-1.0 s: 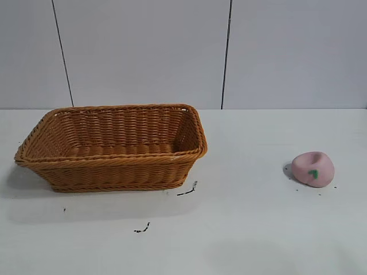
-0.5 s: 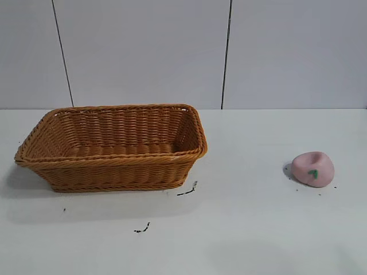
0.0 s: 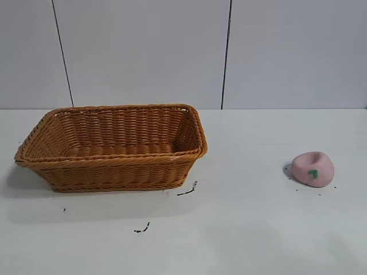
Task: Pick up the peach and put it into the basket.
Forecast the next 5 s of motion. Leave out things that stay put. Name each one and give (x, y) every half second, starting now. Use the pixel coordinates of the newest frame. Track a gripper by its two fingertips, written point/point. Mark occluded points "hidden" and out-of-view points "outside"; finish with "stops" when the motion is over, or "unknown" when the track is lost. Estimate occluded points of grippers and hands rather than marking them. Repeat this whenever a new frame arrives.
pink peach with green leaf: (313, 169) (313, 169) (313, 169) (313, 169) (313, 169) (313, 169) (313, 169) (313, 169) (318, 153) (331, 101) (261, 95)
black robot gripper: outside outside (332, 127)/(366, 127) (315, 141)/(366, 141) (307, 138)/(363, 139) (297, 134)/(352, 134) (290, 156)/(343, 154) (287, 173)/(337, 172) (301, 160)/(335, 156) (323, 109)/(342, 103) (255, 103)/(272, 97)

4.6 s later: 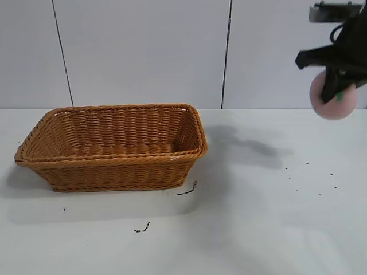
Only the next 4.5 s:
pink peach with green leaf: (333, 95) (252, 96) (171, 96) (128, 127) (134, 143) stops
black robot gripper: (325, 103)/(343, 97) (246, 103)/(262, 97) (166, 103)/(182, 96) (124, 133)/(138, 126) (108, 143)/(150, 130) (151, 82)/(198, 76) (256, 66)/(305, 67) (295, 62)/(346, 64) (356, 73)/(366, 74) outside

